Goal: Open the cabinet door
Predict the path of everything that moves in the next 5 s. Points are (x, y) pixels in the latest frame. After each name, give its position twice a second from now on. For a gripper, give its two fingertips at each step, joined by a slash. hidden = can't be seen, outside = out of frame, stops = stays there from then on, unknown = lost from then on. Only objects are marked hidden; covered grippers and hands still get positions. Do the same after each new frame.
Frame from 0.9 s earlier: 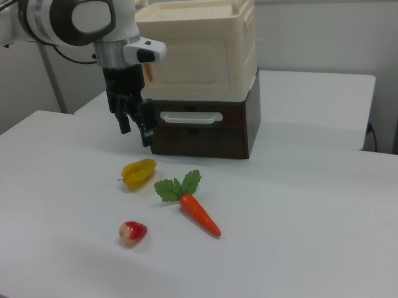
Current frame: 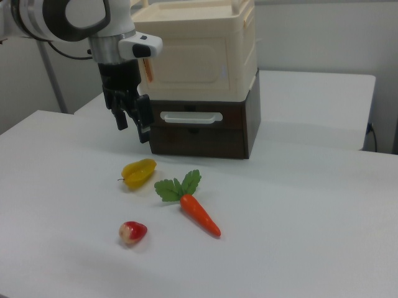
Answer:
gripper: (145, 141)/(125, 129) (146, 138)/(126, 127) (141, 140)/(118, 128) (145, 120)/(122, 108) (159, 92)/(135, 83) (154, 75)/(129, 72) (155, 66)/(135, 64) (150, 65)/(144, 65) (149, 65)/(145, 65) (144, 71)/(140, 70) (141, 81)/(137, 80)

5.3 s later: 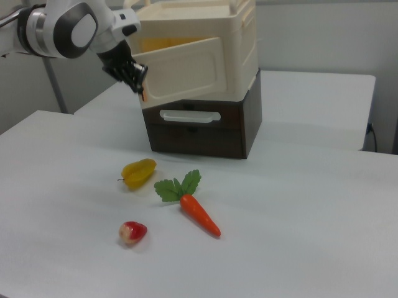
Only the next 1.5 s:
cream cabinet door with orange handle: (180, 72) (184, 75) (187, 77) (189, 78)
gripper: (141, 93)/(138, 93) (150, 121)/(139, 117) (159, 133)/(134, 121) (162, 141)/(136, 132)

